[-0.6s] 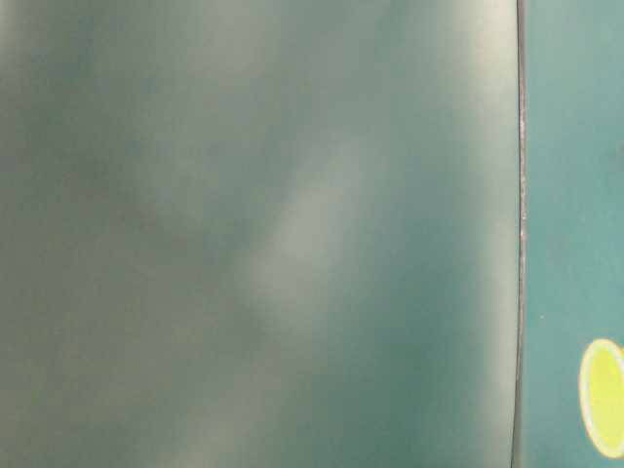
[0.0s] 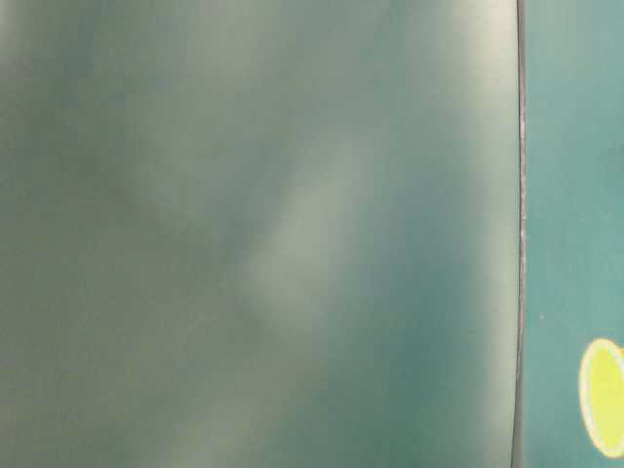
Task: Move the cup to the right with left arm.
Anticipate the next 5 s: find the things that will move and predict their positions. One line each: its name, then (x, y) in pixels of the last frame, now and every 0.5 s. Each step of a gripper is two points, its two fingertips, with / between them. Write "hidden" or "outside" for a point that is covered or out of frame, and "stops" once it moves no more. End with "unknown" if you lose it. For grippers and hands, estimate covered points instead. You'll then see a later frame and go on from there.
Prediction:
yellow cup: (606, 398) (606, 398) (606, 398) (606, 398) (606, 398) (606, 394) (606, 380) (608, 369) (608, 362) (591, 354) (562, 335)
black robot gripper: outside outside outside outside (592, 444)/(622, 466) (601, 428)/(622, 459) (606, 394)/(622, 426) (612, 369)/(622, 399) (616, 359)/(622, 388) (594, 345)/(618, 366) (554, 318)/(601, 326)

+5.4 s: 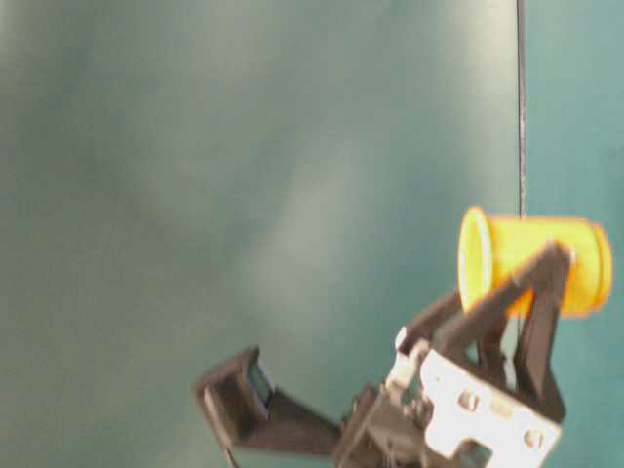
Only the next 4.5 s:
yellow cup: (534, 264) (520, 132) (510, 56) hidden hidden hidden hidden hidden hidden hidden
black robot gripper: (517, 261)/(561, 252) (507, 129)/(541, 104) (499, 51)/(532, 21) outside outside outside outside outside outside outside

